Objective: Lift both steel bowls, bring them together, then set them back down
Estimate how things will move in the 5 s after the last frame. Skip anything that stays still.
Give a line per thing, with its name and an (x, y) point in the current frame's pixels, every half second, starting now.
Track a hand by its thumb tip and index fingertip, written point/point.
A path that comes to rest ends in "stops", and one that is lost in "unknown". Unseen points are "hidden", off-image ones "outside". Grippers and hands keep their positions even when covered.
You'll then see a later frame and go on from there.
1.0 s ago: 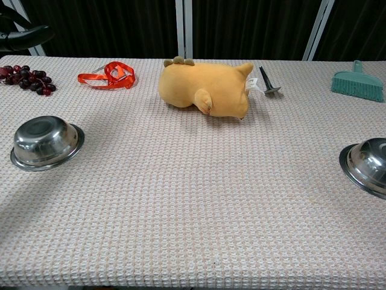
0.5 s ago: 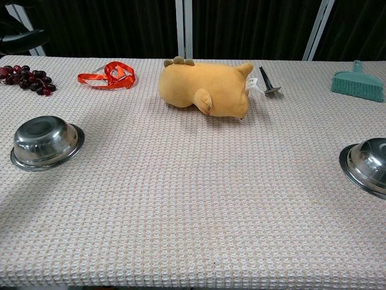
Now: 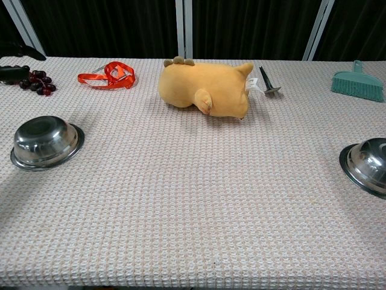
steel bowl: (47, 143) (47, 143) (46, 142) (46, 132) (48, 109) (68, 50) hidden (175, 2) (166, 1) (168, 1) (98, 62)
steel bowl: (375, 167) (375, 167) (375, 167) (375, 160) (375, 142) (343, 66) (249, 9) (187, 2) (196, 1) (193, 1) (317, 23)
left robot hand: (29, 73)/(46, 59) (48, 132)/(69, 101) (48, 161)/(79, 115) (42, 156)/(79, 110) (45, 135)/(77, 87) (68, 54)/(76, 31) outside outside outside outside (95, 86)/(118, 34)
right robot hand: outside (385, 166)/(364, 134) (385, 174)/(358, 133) (385, 172)/(356, 130) (385, 158)/(361, 112) (343, 68)/(340, 43) outside outside outside outside (311, 30)/(320, 0)

